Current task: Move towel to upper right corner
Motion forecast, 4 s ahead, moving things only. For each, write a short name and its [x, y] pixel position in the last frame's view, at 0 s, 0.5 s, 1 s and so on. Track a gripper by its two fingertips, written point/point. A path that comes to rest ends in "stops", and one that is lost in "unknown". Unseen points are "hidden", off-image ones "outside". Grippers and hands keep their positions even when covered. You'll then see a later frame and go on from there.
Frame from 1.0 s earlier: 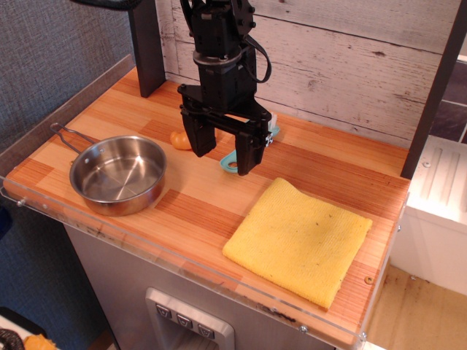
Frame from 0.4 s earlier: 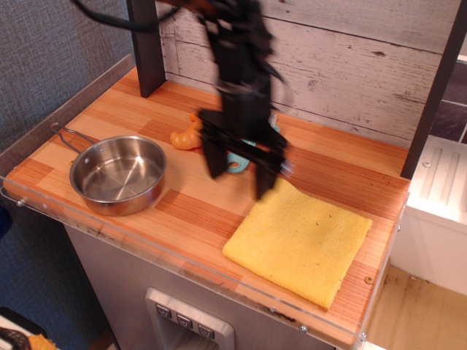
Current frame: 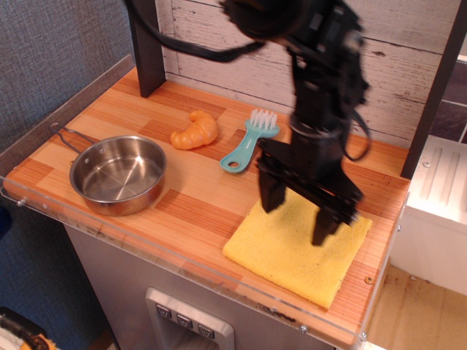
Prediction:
yellow towel: [298, 241] [298, 241] [298, 241] [322, 201] [340, 168] [336, 161] [314, 161] stops
black robot gripper: [270, 211]/[318, 244] [280, 228]/[329, 259] [282, 238]/[331, 268] [307, 200]/[353, 225] [326, 169]/[371, 192] [323, 156]/[368, 177] [303, 128]/[351, 146] [284, 116]/[334, 135] [244, 140]/[293, 160]

